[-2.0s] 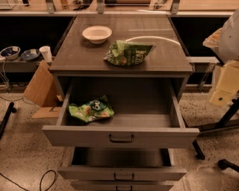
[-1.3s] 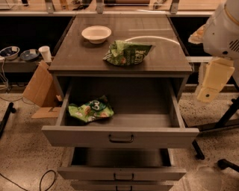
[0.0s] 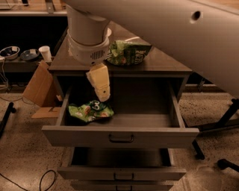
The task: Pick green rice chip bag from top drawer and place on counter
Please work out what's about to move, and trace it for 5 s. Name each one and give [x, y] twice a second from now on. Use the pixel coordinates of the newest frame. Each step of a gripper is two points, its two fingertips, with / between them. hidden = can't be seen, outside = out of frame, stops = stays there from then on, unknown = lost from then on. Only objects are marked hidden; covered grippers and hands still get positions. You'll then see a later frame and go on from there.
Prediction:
green rice chip bag: [92, 110] [92, 110] [92, 110] [92, 110] [92, 110] [92, 110] [92, 110] [92, 110] [92, 110] [93, 111] [98, 112]
robot gripper: [106, 103]/[80, 72] [108, 102]/[81, 73] [109, 101]/[82, 75] [112, 102]/[83, 79] [114, 107]/[84, 85] [113, 112]/[84, 93] [110, 116]/[82, 98] [110, 117]/[82, 99] [110, 119]/[83, 101] [106, 119]/[88, 107] [100, 114]/[95, 111]

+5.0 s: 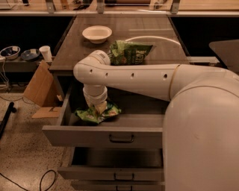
green rice chip bag: [98, 112] [99, 110] [100, 107] [106, 100] [112, 93] [116, 76] [119, 60] [121, 44] [124, 31] [123, 26] [122, 22]
robot gripper: [100, 114]/[95, 111] [101, 111]/[97, 108] [103, 107]/[99, 104] [108, 101]/[104, 98] [113, 95]/[109, 91] [116, 78]/[112, 75] [119, 62]/[114, 59] [121, 46]/[117, 44] [123, 31]/[119, 30] [122, 26]/[117, 25] [120, 21]/[116, 20]

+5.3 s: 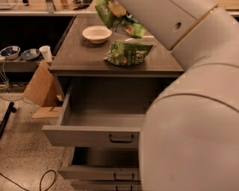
green rice chip bag: [121, 19] [124, 17] [127, 16] [132, 19] [134, 24] [135, 29] [136, 28] [136, 27] [136, 27] [136, 29] [136, 30]
robot gripper: [119, 18]/[115, 17] [123, 16]/[119, 15] [127, 15]/[123, 14] [132, 19]/[128, 17] [134, 24]/[130, 22] [136, 29]/[132, 27] [137, 28]/[133, 26] [137, 27]/[133, 26] [137, 27]/[133, 26] [137, 29]/[133, 28] [136, 31]/[132, 29]

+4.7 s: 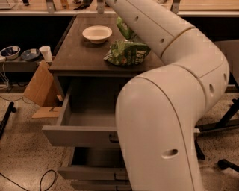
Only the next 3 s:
green rice chip bag: [136, 29] [135, 31] [134, 32] [133, 32] stops
robot gripper: [137, 30]/[133, 28] [136, 31]/[132, 30] [134, 32]/[130, 31] [134, 33]/[130, 31] [134, 33]/[130, 31] [137, 32]/[128, 28] [144, 31]/[123, 21]

